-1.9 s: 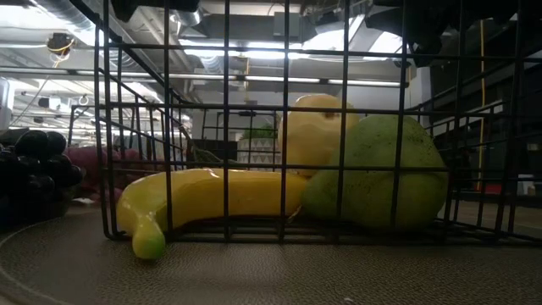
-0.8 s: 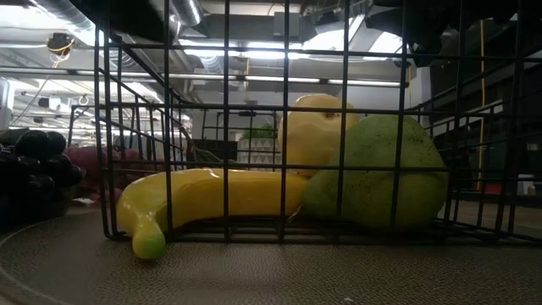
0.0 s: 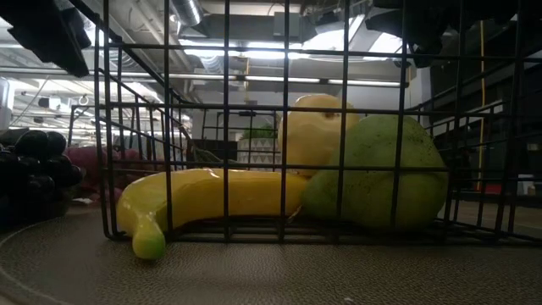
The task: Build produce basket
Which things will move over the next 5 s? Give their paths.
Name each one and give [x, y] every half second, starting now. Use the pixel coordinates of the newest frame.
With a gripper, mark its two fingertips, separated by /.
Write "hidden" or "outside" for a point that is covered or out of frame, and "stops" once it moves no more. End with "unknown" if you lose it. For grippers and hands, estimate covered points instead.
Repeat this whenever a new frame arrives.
dark grape bunch: [31, 176] [31, 176] [37, 185] [37, 182] [56, 121] [75, 60] [139, 24] [233, 5] [232, 47] [231, 88] [230, 130]
robot's left gripper: [82, 61]/[73, 48] [13, 90]/outside [0, 148]/outside [6, 149]/outside outside [41, 35]/[41, 35] outside outside outside stops

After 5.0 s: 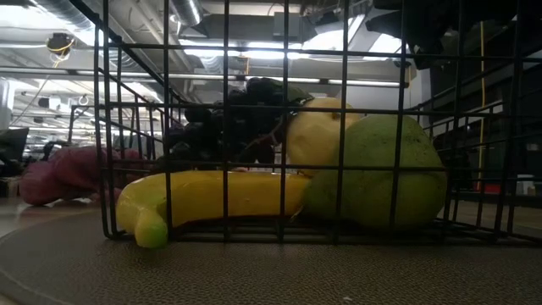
robot's left gripper: outside outside outside outside outside stops
robot's right gripper: [346, 6]/[343, 25] [346, 6]/[343, 25] [334, 29]/[337, 43] [325, 77]/[333, 80] [337, 144]/[345, 149] [327, 180]/[336, 184] [333, 193]/[336, 194] [319, 182]/[319, 182] [302, 148]/[303, 148] [296, 36]/[296, 36] outside

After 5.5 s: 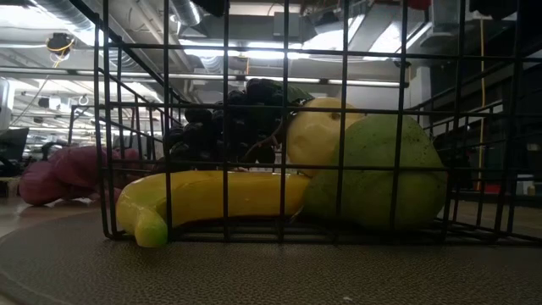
red pepper: [417, 2] hidden hidden [280, 176] [266, 188] stops
robot's left gripper: [213, 12]/[217, 8] [208, 25]/[212, 21] [206, 27]/[209, 22] [206, 27]/[209, 22] [202, 29]/[205, 26] [191, 37]/[193, 36] [151, 43]/[158, 45] [152, 43]/[158, 45] [151, 43]/[157, 45] [150, 44]/[156, 46] [154, 22]/[159, 24]
robot's right gripper: outside outside outside outside outside outside outside outside outside [276, 38]/[286, 52] [282, 96]/[291, 107]

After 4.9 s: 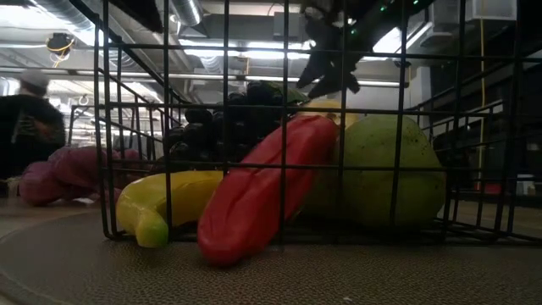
green grape bunch: hidden hidden hidden hidden hidden [315, 7] hidden hidden hidden hidden [252, 1]
robot's left gripper: [153, 30]/[157, 31] [144, 12]/[148, 12] [141, 11]/[143, 12] [125, 51]/[128, 53] [140, 55]/[145, 54] [137, 60]/[141, 58] [143, 56]/[147, 53] [172, 13]/[167, 9] outside [167, 11]/outside [159, 26]/[152, 15]
robot's right gripper: [285, 88]/[295, 99] [280, 151]/[290, 159] [283, 177]/[293, 183] [289, 181]/[294, 184] [286, 155]/[286, 155] [277, 41]/[277, 41] outside outside outside outside outside

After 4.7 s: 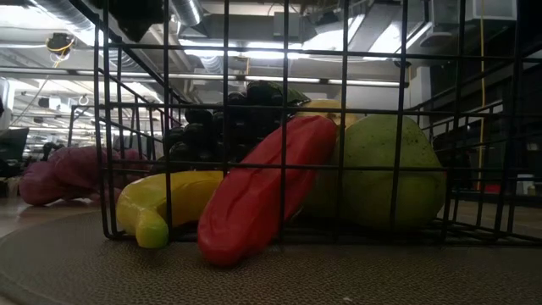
green grape bunch: hidden [252, 1] hidden hidden hidden hidden [332, 103] stops
robot's left gripper: [163, 19]/[157, 7] [159, 27]/[152, 16] [158, 28]/[151, 17] [158, 28]/[151, 17] [158, 28]/[151, 17] [159, 28]/[151, 17] [159, 28]/[151, 17] [162, 36]/[155, 26] [169, 57]/[165, 48] [190, 67]/[192, 62] [189, 68]/[192, 65]

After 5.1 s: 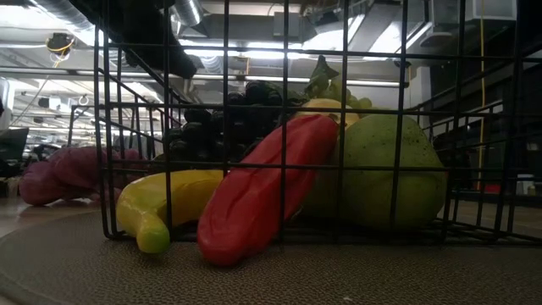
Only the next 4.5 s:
robot's left gripper: [187, 72]/[189, 68] [176, 72]/[178, 68] [166, 78]/[167, 75] [165, 74]/[166, 71] [144, 46]/[144, 40] [141, 50]/[141, 45] stops
robot's right gripper: outside [258, 17]/[266, 31] [243, 50]/[251, 64] [203, 114]/[214, 123] [186, 148]/[196, 157] [190, 166]/[199, 173] [190, 163]/[198, 172] [195, 183]/[203, 191] [196, 184]/[203, 189] [202, 136]/[208, 141]

